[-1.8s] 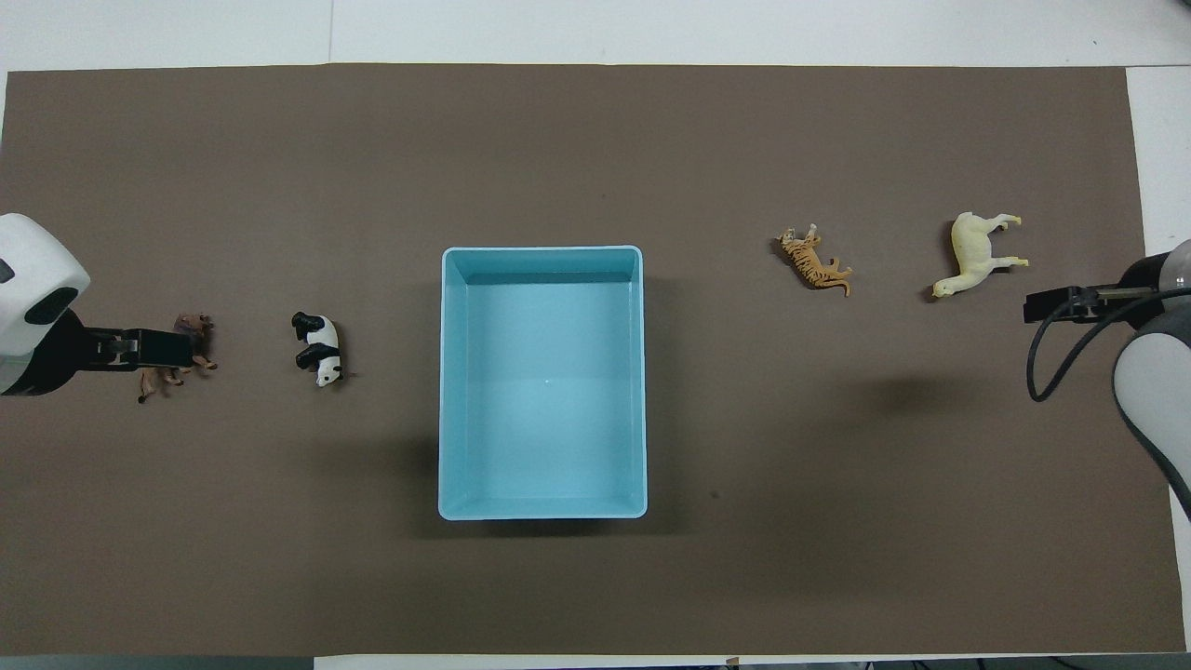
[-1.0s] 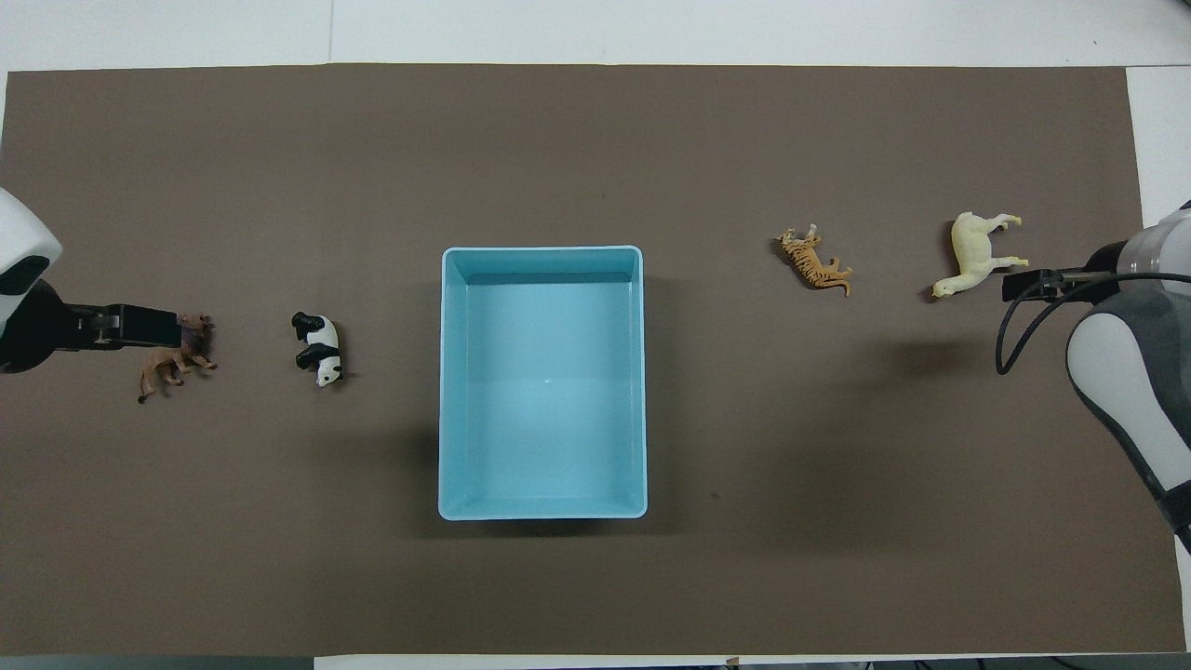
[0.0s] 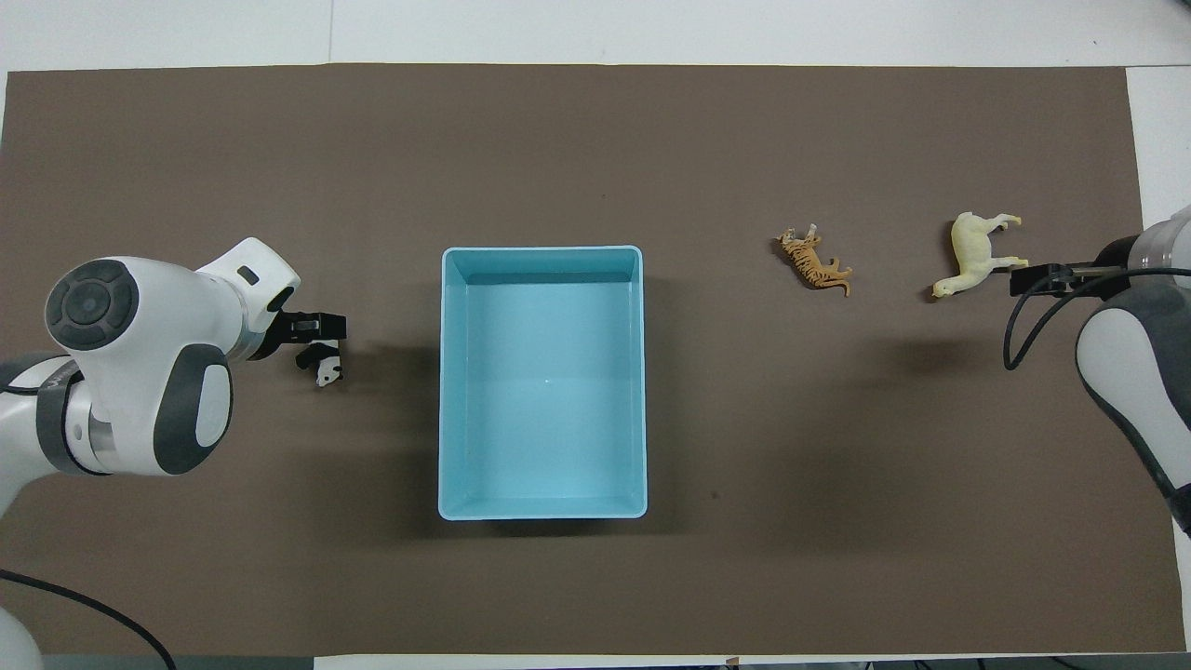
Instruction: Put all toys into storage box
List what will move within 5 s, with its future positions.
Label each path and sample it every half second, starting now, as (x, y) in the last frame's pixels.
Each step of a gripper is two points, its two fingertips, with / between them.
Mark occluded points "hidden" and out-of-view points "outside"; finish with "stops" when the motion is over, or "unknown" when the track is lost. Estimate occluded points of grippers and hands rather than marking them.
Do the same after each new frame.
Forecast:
black and white toy panda: (318, 348) (318, 348) (314, 350) (296, 312) (458, 319) (527, 338) (528, 309) (528, 309) (528, 309) (528, 309) hidden
cream toy llama: (977, 253) (977, 253) (977, 253) (977, 253) (977, 253) (977, 253) (975, 251) (946, 227) (842, 230) (610, 289) hidden
robot's left gripper: (333, 328)/(266, 332) (336, 340)/(272, 345) (339, 344)/(298, 347) (305, 301)/(273, 309) (460, 294)/(430, 309) (545, 332)/(518, 345) (508, 311)/(440, 351) (239, 257)/(165, 291) (149, 263)/(70, 273) (189, 298)/(119, 307) (208, 311)/(141, 318)
robot's right gripper: (1095, 286)/(1017, 286) (1099, 286)/(1020, 285) (1089, 279)/(1013, 278) (1058, 257)/(987, 264) (1034, 246)/(967, 257) (1019, 235)/(956, 246) (992, 237)/(950, 246) (984, 228)/(956, 235) (878, 198)/(842, 202) (581, 298)/(544, 302) (549, 334)/(500, 341)

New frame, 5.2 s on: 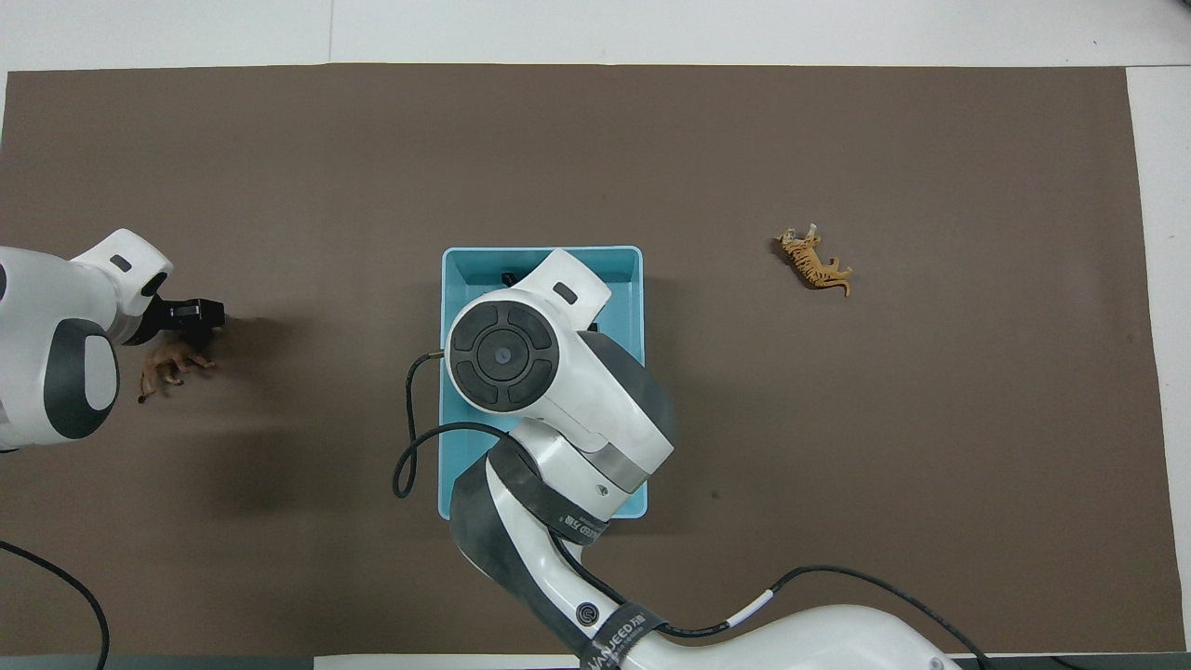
brown toy lion: (179, 356) (179, 354) (188, 292) (409, 291) (516, 342) (510, 356) stops
orange striped toy tiger: (813, 261) hidden (813, 261) (813, 261) (814, 260) (816, 253) hidden hidden hidden (590, 346) (590, 346)
robot's left gripper: (212, 316)/(151, 323) (202, 317)/(172, 320) (207, 252)/(174, 261) (425, 238)/(396, 257) (519, 287)/(467, 319) (346, 275)/(267, 315) (167, 319)/(73, 343) (130, 284)/(31, 303) (157, 285)/(60, 301) (156, 286)/(58, 301) (193, 288)/(94, 296)
robot's right gripper: (568, 332)/(497, 338) (754, 216)/(677, 225) (852, 210)/(792, 244) (835, 244)/(784, 284) (831, 251)/(793, 281) (820, 258)/(799, 274) (726, 229)/(697, 242) (541, 315)/(511, 322) (590, 305)/(513, 312) (843, 175)/(759, 179) (1069, 233)/(974, 237)

